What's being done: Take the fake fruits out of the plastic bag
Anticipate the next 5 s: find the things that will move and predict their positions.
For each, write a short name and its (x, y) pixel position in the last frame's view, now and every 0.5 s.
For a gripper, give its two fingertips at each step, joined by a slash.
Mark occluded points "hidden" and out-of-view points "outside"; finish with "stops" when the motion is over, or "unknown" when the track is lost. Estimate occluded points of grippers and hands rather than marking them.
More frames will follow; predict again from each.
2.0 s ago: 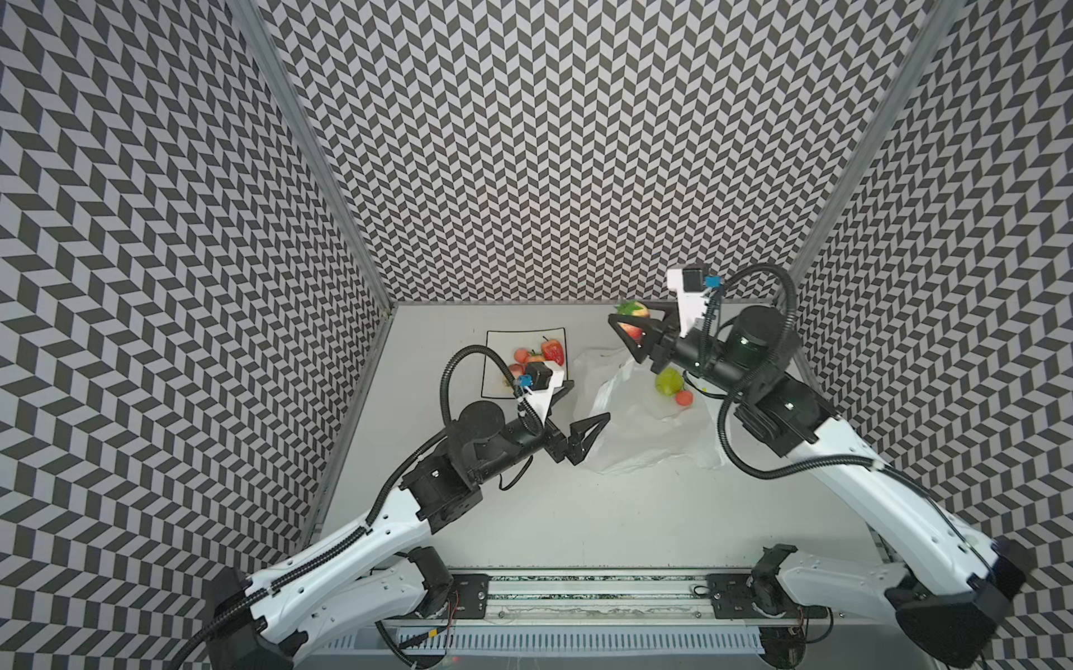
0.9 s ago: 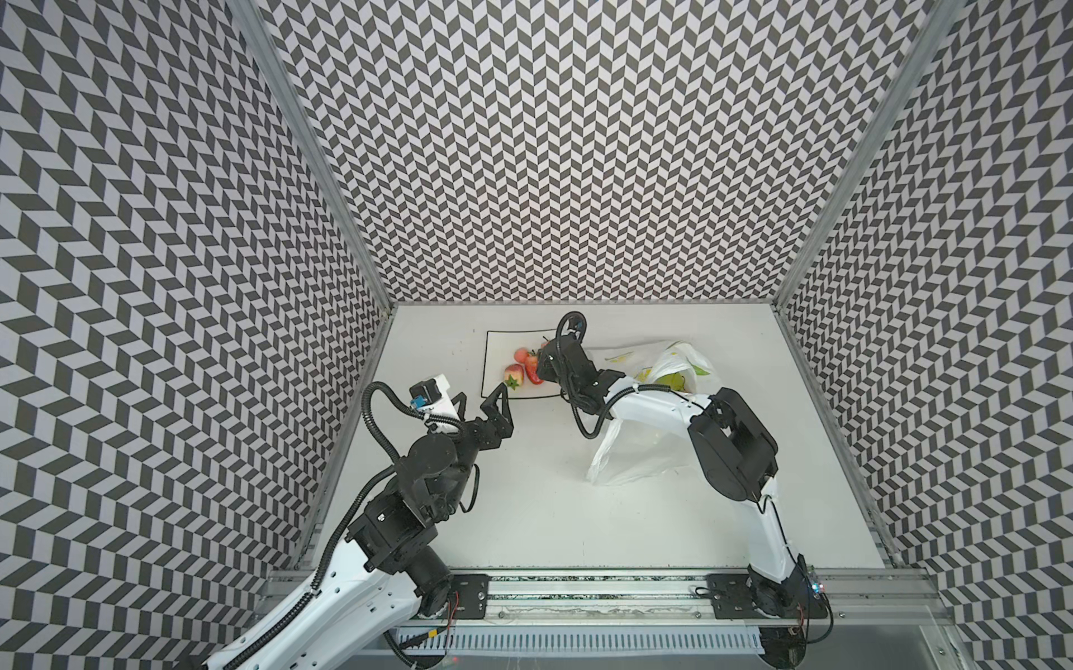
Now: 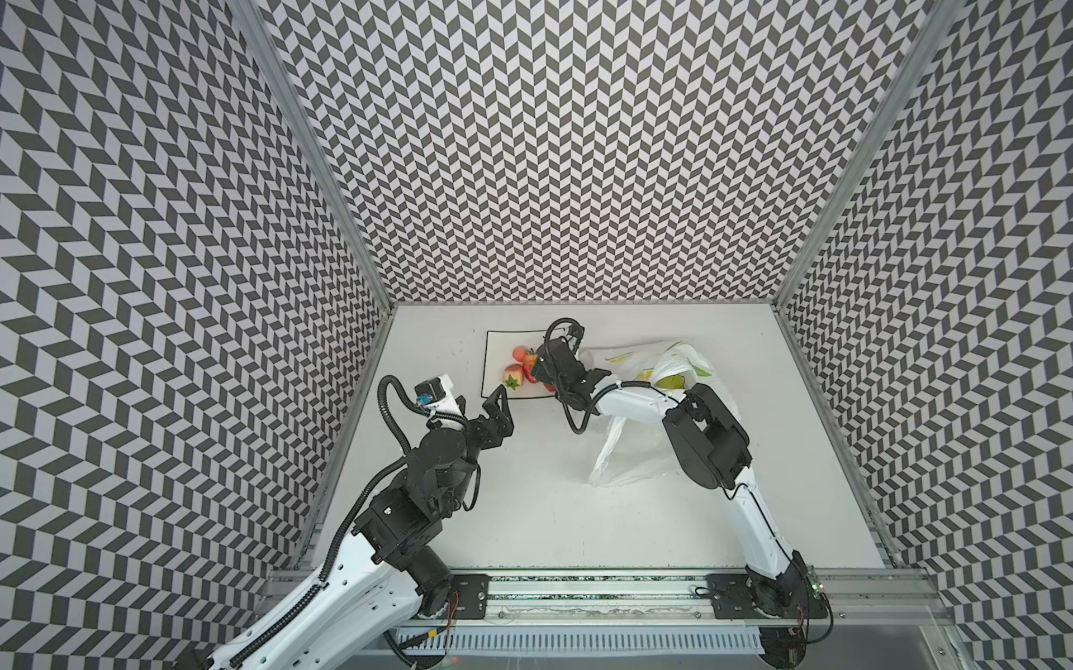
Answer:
robot's left gripper: (465, 397)/(503, 387) (474, 393)/(513, 387) (520, 387)/(558, 401) (589, 416)/(622, 453) (599, 427)/(620, 445) (611, 425)/(612, 427) (613, 421)/(614, 422) stops
robot's right gripper: (539, 354)/(563, 364) (537, 324)/(564, 333) (571, 321)/(600, 319) (637, 372)/(667, 363) (645, 430)/(668, 419) (631, 433)/(654, 432) (644, 414)/(666, 426) (655, 380)/(673, 399) (661, 378)/(678, 399) (668, 375)/(689, 402) (655, 381)/(673, 401)

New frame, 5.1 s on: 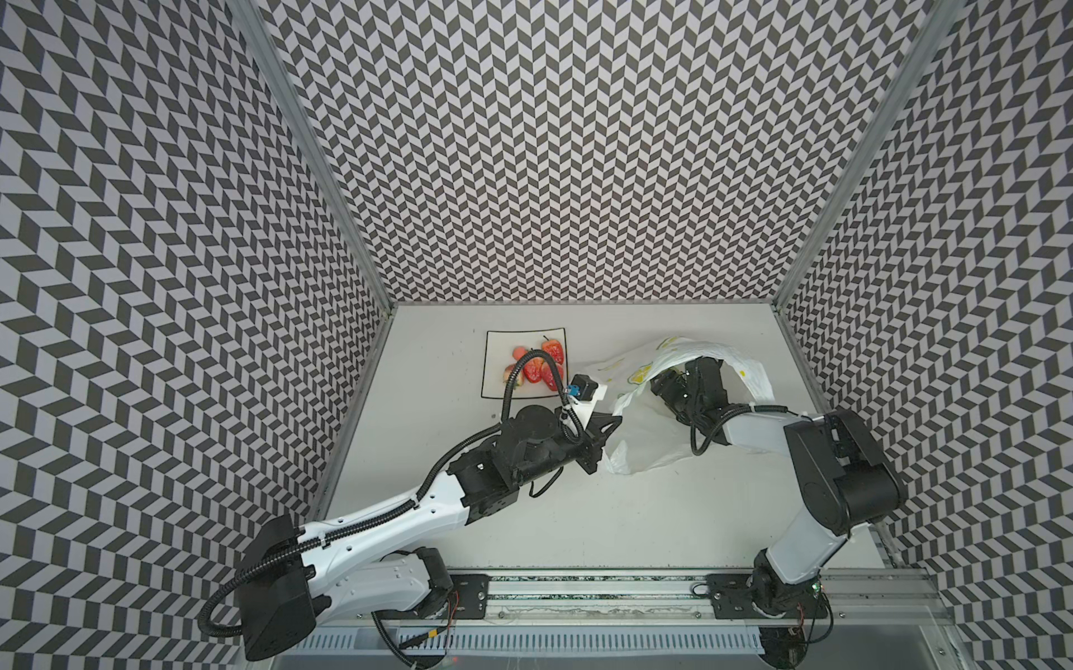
green pear: hidden hidden (660, 385) (650, 389) (649, 392) (657, 398) (666, 413) (681, 389) (643, 349) (533, 346) (506, 350)
robot's left gripper: (620, 418)/(622, 419) (620, 418)/(622, 419) (620, 418)/(621, 419) (620, 417)/(621, 418) (618, 417)/(620, 418) (609, 407)/(610, 408) (603, 403)/(604, 404) (603, 405)/(606, 406) (573, 394)/(609, 414) (437, 397)/(476, 380) (418, 411)/(457, 388)
robot's right gripper: (654, 378)/(671, 397) (658, 372)/(675, 391) (653, 367)/(677, 392) (641, 371)/(667, 391) (644, 379)/(663, 391) (653, 389)/(673, 400) (656, 409)/(676, 416) (675, 393)/(694, 394) (635, 325)/(654, 322) (518, 334)/(538, 330) (487, 357)/(507, 353)

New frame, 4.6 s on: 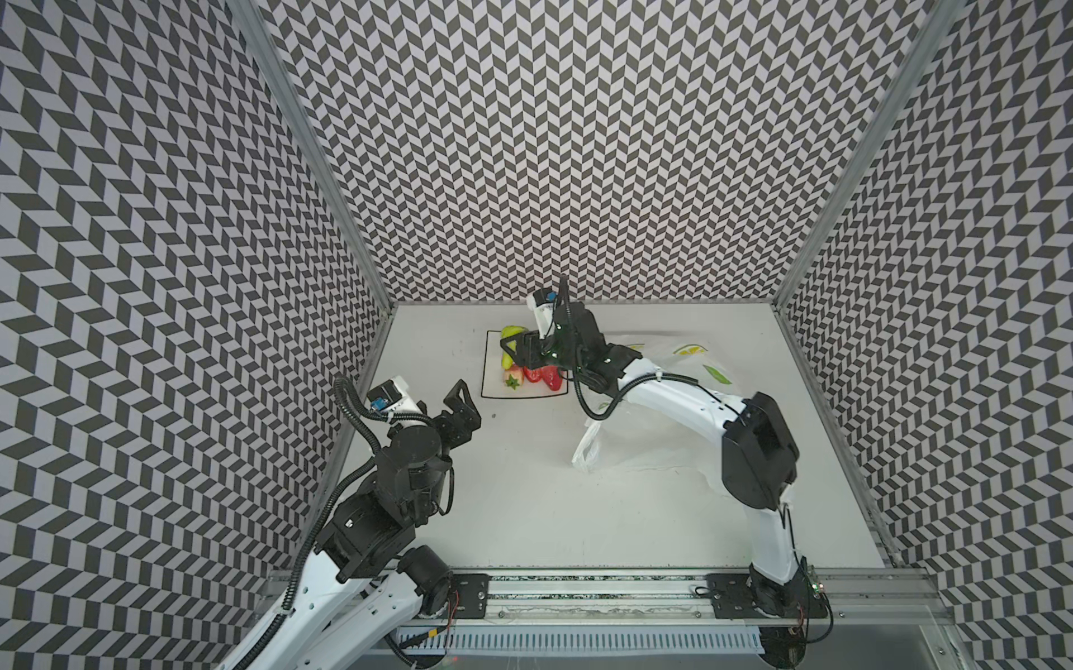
white plastic bag with lemon print: (664, 407) (671, 413) (677, 420) (682, 428) (680, 430) (679, 430) (679, 430) (679, 430) (684, 422) (681, 394) (684, 389)
robot's left gripper: (426, 402)/(465, 383) (418, 411)/(457, 389) (418, 411)/(456, 389) (417, 411)/(456, 388) (438, 399)/(477, 383) (527, 400)/(561, 413) (599, 476)/(620, 517) (609, 510)/(623, 538) (628, 486)/(629, 488) (635, 406)/(637, 407) (642, 401)/(643, 402)
robot's right gripper: (503, 341)/(523, 336) (487, 357)/(506, 353) (490, 356)/(512, 352) (488, 357)/(519, 351) (484, 324)/(517, 318) (559, 348)/(592, 339) (645, 390)/(681, 384) (662, 397)/(699, 394) (679, 401)/(715, 395) (657, 428)/(684, 417) (659, 428)/(684, 426)

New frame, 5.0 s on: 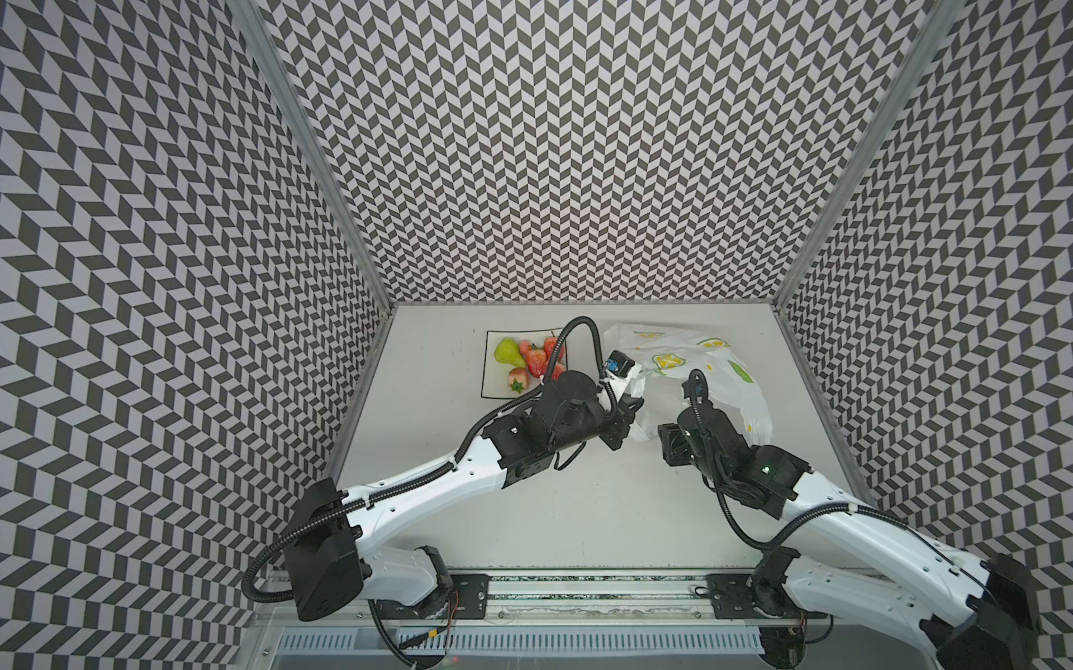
white plastic bag with lemon print: (684, 389) (681, 389) (678, 390) (674, 392) (674, 388) (670, 384) (659, 383) (645, 382) (632, 379) (619, 377) (618, 382)
robot's left gripper: (642, 401)/(643, 402) (632, 400)/(634, 401) (627, 402)/(628, 403) (631, 415)/(632, 416) (640, 417)/(641, 418) (639, 436)/(640, 437) (636, 444)/(637, 445) (628, 456)/(629, 457) (630, 460)/(630, 462) (631, 466)/(631, 467) (625, 468)/(626, 470)
robot's right gripper: (659, 428)/(684, 426) (652, 425)/(674, 408) (674, 430)/(691, 411) (678, 407)/(706, 392) (664, 388)/(693, 398) (663, 365)/(678, 384) (649, 357)/(659, 377) (623, 360)/(632, 380) (613, 351)/(620, 371) (603, 340)/(609, 358) (611, 351)/(614, 358)

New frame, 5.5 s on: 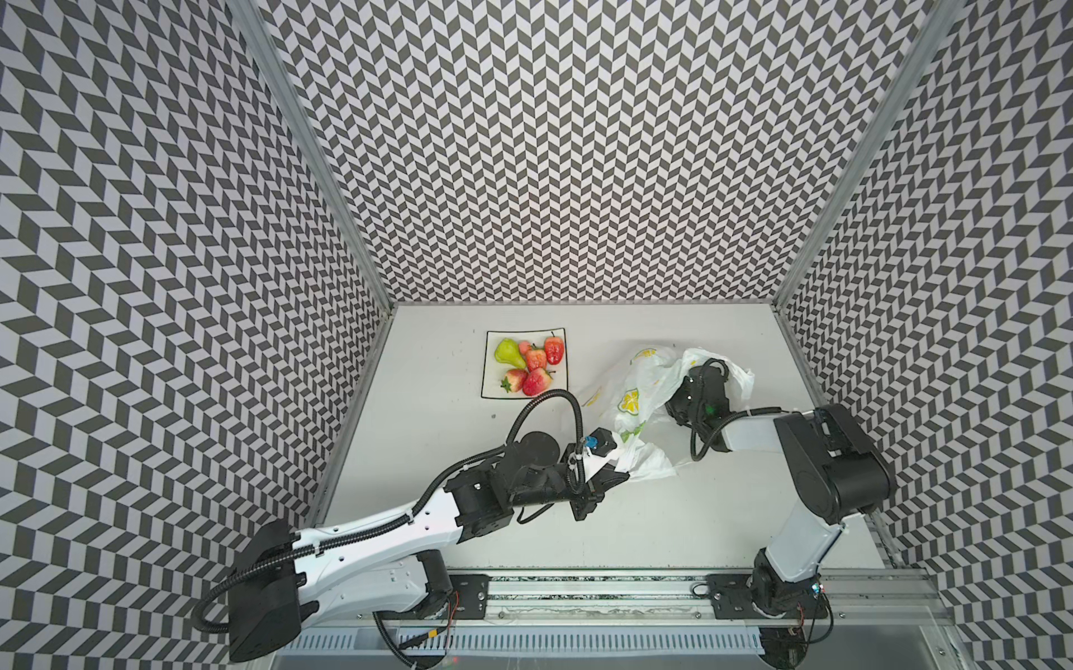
white plastic bag with lemon print: (661, 404) (682, 405) (693, 407) (700, 406) (712, 406) stops
robot's left gripper: (627, 475)/(628, 477) (624, 456)/(625, 457) (632, 419)/(634, 420) (616, 417)/(617, 418) (607, 414)/(608, 415) (607, 420)/(608, 421) (612, 436)/(613, 437) (609, 437)/(610, 438) (598, 424)/(599, 425) (594, 401)/(610, 417) (602, 394)/(639, 436)
robot's right gripper: (658, 383)/(661, 391) (666, 380)/(671, 386) (668, 401)/(676, 405) (671, 389)/(679, 390) (683, 392)/(689, 398) (678, 416)/(684, 423) (671, 410)/(685, 424) (674, 412)/(682, 420) (679, 393)/(686, 400) (678, 404)/(685, 412) (679, 403)/(685, 413)

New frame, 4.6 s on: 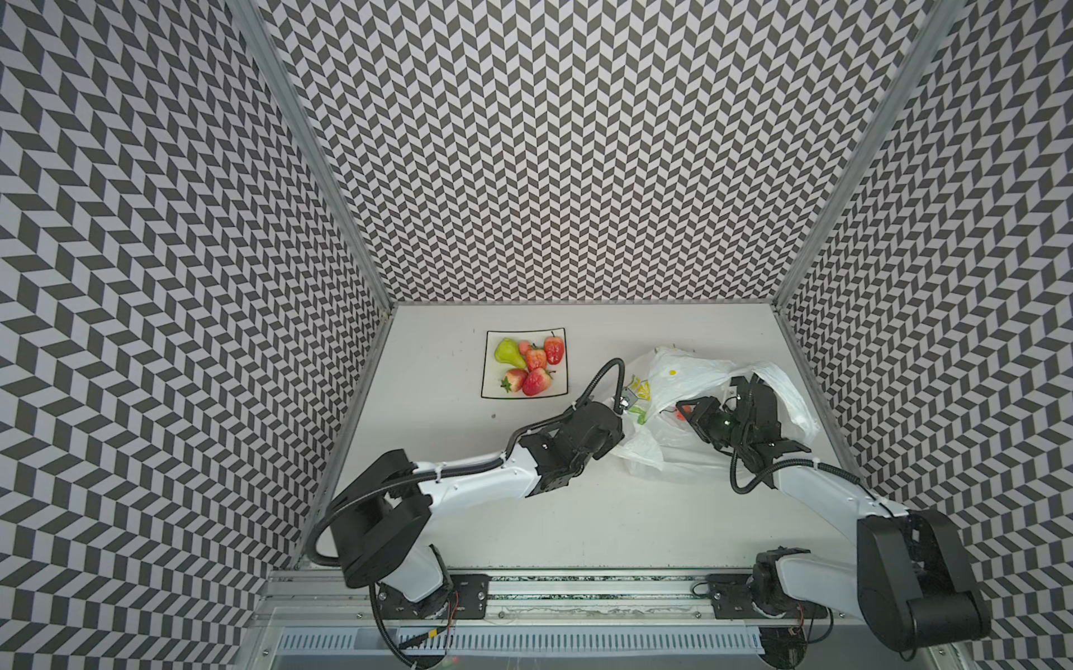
small orange-red peach: (684, 410) (685, 411) (686, 412) hidden (682, 418) (682, 419) hidden (689, 434) (605, 378) (499, 356) (485, 363)
robot's left gripper: (593, 399)/(615, 421) (611, 400)/(645, 442) (687, 420)/(695, 439) (662, 406)/(668, 418) (662, 405)/(668, 418) (664, 410)/(668, 420) (672, 419)/(673, 420) (682, 433)/(682, 435) (603, 386)/(604, 387) (488, 363)/(489, 363) (496, 369)/(497, 368)
robot's right gripper: (678, 405)/(685, 413) (679, 403)/(685, 413) (679, 404)/(684, 413) (677, 406)/(683, 415) (677, 407)/(683, 416) (677, 406)/(682, 415) (674, 400)/(687, 421) (676, 380)/(695, 409) (688, 382)/(708, 413) (719, 378)/(736, 411) (717, 378)/(737, 411)

